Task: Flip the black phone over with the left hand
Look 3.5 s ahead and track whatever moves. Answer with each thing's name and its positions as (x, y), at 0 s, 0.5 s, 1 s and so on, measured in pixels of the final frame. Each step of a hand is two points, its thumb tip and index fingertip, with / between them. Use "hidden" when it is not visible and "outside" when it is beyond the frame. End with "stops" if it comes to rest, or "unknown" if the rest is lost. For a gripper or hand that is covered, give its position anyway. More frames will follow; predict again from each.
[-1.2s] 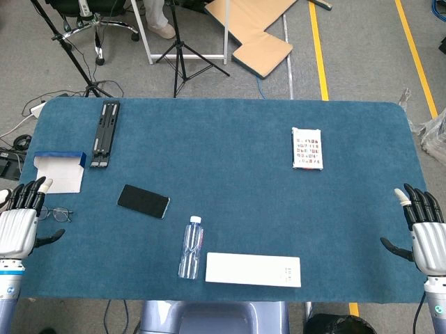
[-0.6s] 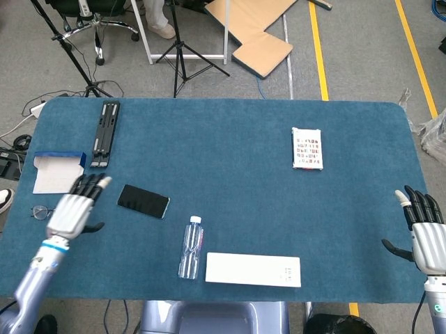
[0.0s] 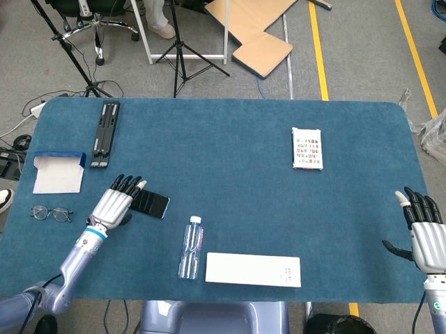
black phone with light blue back: (144, 201) (144, 201) (145, 200) (136, 205) (136, 202) (146, 190) stops
left robot hand: (130, 215)/(145, 182) (137, 211)/(152, 181) (135, 212)/(152, 189) (128, 211)/(140, 197) (130, 207)/(141, 196) (143, 190)/(154, 162) (128, 188)/(134, 147) (75, 205)/(74, 155)

